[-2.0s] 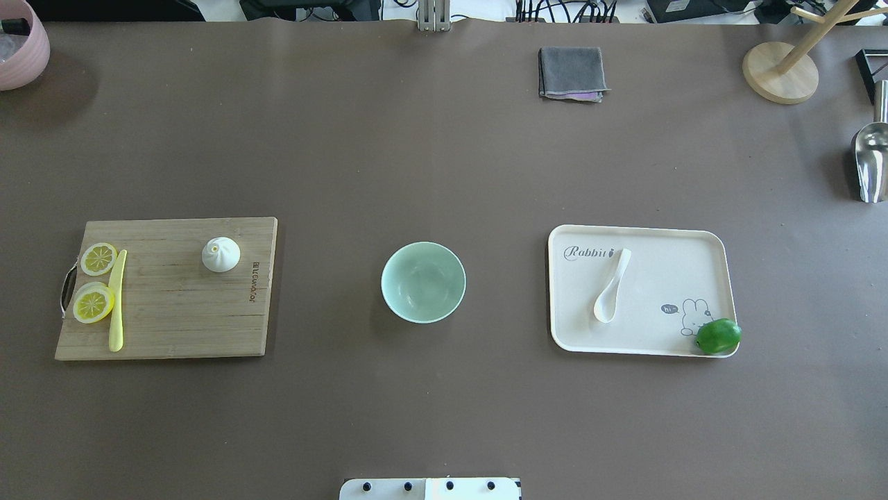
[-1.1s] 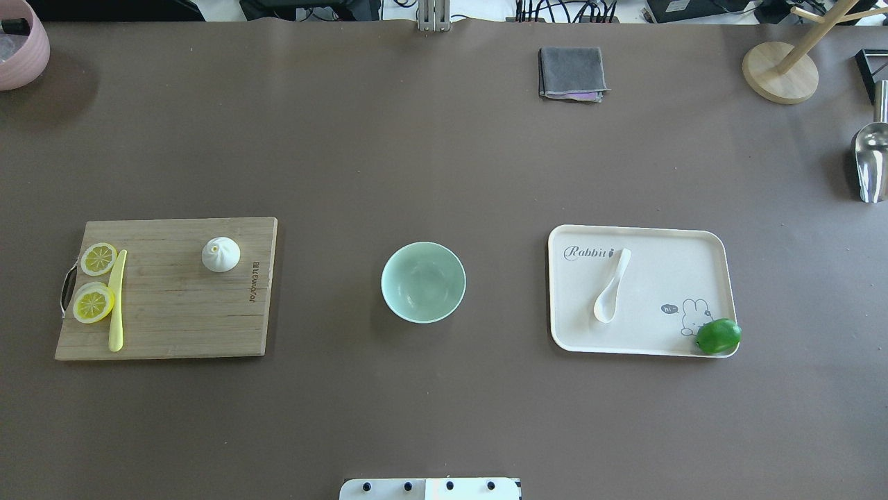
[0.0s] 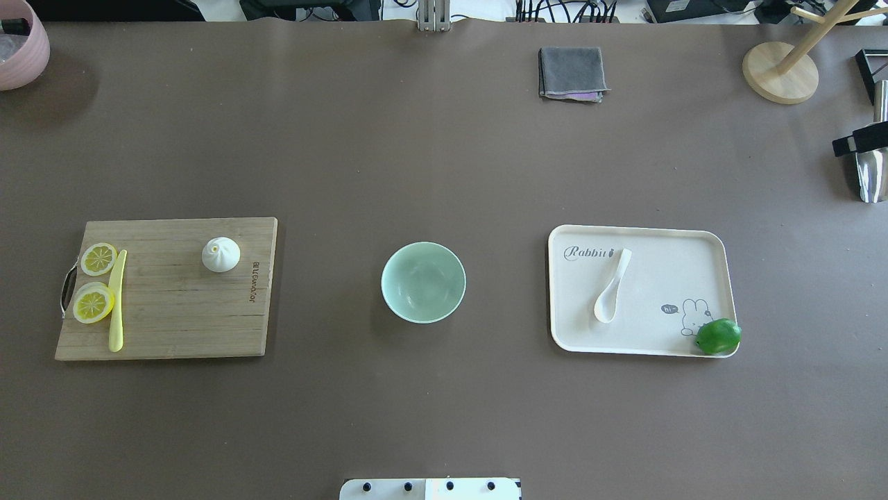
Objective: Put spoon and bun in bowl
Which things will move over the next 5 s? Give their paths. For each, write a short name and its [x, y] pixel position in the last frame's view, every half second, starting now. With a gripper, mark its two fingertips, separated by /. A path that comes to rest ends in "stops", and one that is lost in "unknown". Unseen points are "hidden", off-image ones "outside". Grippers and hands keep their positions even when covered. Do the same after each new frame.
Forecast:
white ceramic spoon: [612, 286] [612, 286] [612, 286] [612, 286] [617, 290] [578, 280] [490, 274] hidden hidden hidden hidden
robot's left gripper: outside outside/[8, 162] outside/[21, 163] outside/[21, 163] outside/[23, 165] outside/[26, 167] outside/[32, 172] outside/[36, 176] outside/[37, 177] outside/[39, 177] [65, 160]/[108, 175]
robot's right gripper: [801, 159]/[855, 151] [677, 212]/[732, 216] [618, 256]/[666, 267] [605, 266]/[647, 277] [614, 272]/[630, 277] [581, 263]/[585, 264] [504, 254]/[508, 256] [446, 253]/[449, 255] [436, 261]/[440, 263] [432, 255]/[452, 265] [441, 225]/[496, 244]

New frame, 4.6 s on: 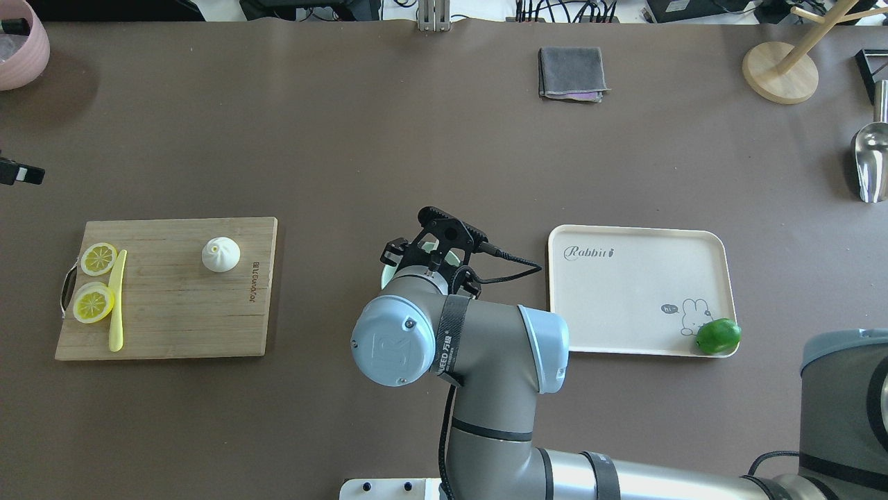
white steamed bun: [221, 254] [221, 254] [221, 254] [221, 254] [230, 252] [267, 237] [318, 234] [384, 262] [409, 288] [411, 294] [412, 294]
robot's left gripper: [4, 156]/[44, 176] [102, 169]/[145, 182] [200, 217]/[245, 229] [206, 239]/[242, 249] [211, 243]/[230, 248] [237, 228]/[241, 229] [312, 225]/[315, 225] [387, 252]/[390, 252] [403, 273]/[413, 273] [377, 267]/[427, 272] [264, 199]/[314, 214]
robot's right gripper: [427, 250]/[457, 264] [467, 212]/[524, 228] [572, 172]/[633, 171] [627, 167]/[686, 160] [635, 170]/[694, 163] [641, 167]/[700, 160] [697, 160]/[755, 146] [760, 169]/[815, 151] [794, 180]/[848, 159] [828, 200]/[884, 181] [875, 208]/outside

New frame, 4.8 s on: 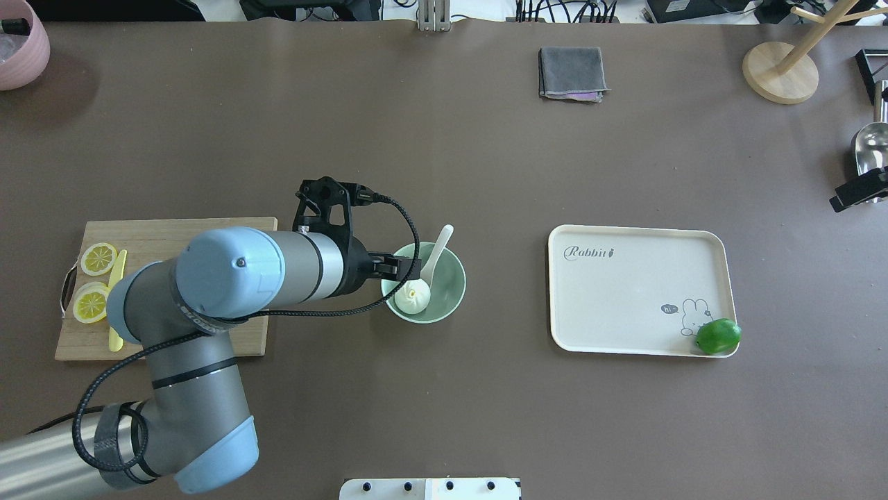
robot's left gripper: [328, 235]/[380, 245] [158, 158]/[206, 179] outside outside outside outside stops
robot's right gripper: [850, 207]/outside outside outside outside outside outside outside outside outside stops

